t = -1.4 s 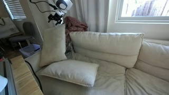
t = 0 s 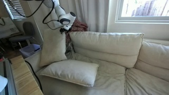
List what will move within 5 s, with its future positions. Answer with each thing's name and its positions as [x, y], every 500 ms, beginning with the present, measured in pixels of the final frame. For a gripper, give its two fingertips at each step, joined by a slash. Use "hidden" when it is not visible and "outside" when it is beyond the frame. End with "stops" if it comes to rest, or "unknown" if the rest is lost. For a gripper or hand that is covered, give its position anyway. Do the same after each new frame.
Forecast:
beige throw pillow: [54, 46] [54, 46] [54, 45] [56, 41] [55, 35] [54, 33] [55, 38] [56, 41] [59, 43] [63, 47] [65, 53]
gripper: [62, 33]/[67, 33] [61, 35]/[65, 35] [60, 32]/[61, 32] [56, 26]/[57, 26] [53, 18]/[53, 19] [48, 11]/[49, 12] [47, 14]/[48, 15] [48, 17]/[49, 18] [49, 18]/[51, 19] [53, 24]/[55, 25] [54, 34]/[55, 35]

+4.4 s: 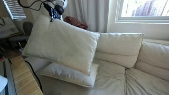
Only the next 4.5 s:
beige throw pillow: [62, 45] [66, 52] [64, 54] [63, 56] [66, 59] [68, 58] [70, 53] [67, 57] stops
gripper: [52, 21]/[53, 23] [54, 33]/[55, 34] [51, 35]/[52, 36] [51, 36]/[53, 38] [52, 36]/[58, 40] [56, 35]/[64, 38] [60, 29]/[67, 31] [61, 19]/[66, 21] [59, 9]/[62, 12] [58, 1]/[57, 4]

